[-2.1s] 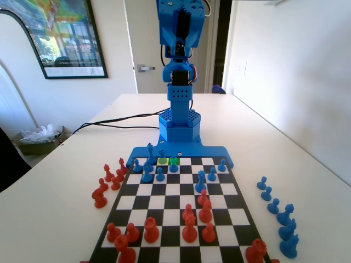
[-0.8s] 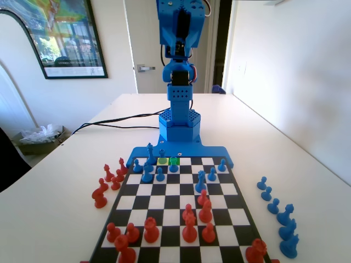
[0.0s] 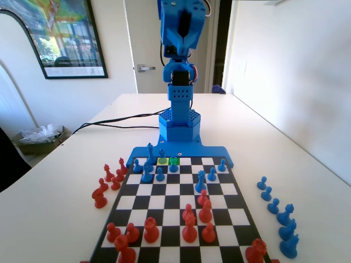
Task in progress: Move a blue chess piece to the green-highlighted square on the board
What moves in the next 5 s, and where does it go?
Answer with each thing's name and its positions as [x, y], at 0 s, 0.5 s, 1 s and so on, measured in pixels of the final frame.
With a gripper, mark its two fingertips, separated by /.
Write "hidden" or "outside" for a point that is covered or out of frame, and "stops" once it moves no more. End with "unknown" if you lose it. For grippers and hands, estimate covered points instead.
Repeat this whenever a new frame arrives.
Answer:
gripper: [181, 71]/[181, 71] [206, 52]/[206, 52] [177, 76]/[177, 76] [161, 93]/[161, 93] [160, 116]/[160, 116] [161, 141]/[161, 141] [159, 154]/[160, 154] [160, 164]/[163, 161] [163, 166]/[167, 162] [162, 166]/[166, 162] [161, 167]/[164, 164]

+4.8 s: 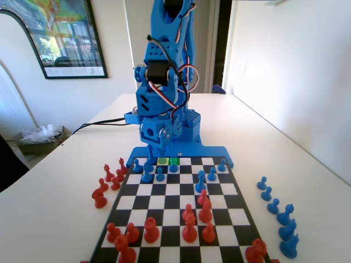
blue rook: [162, 157] [162, 157] [165, 155] [172, 154] [174, 156] stops
gripper: [161, 167]/[165, 163] [160, 169]/[162, 167] [167, 161]/[168, 159] [172, 164]/[174, 162] [173, 166]/[174, 164] [172, 167]/[174, 163] [172, 162]/[174, 158] [172, 143]/[173, 142] [177, 105]/[177, 105] [178, 88]/[178, 88] [179, 79]/[179, 79]

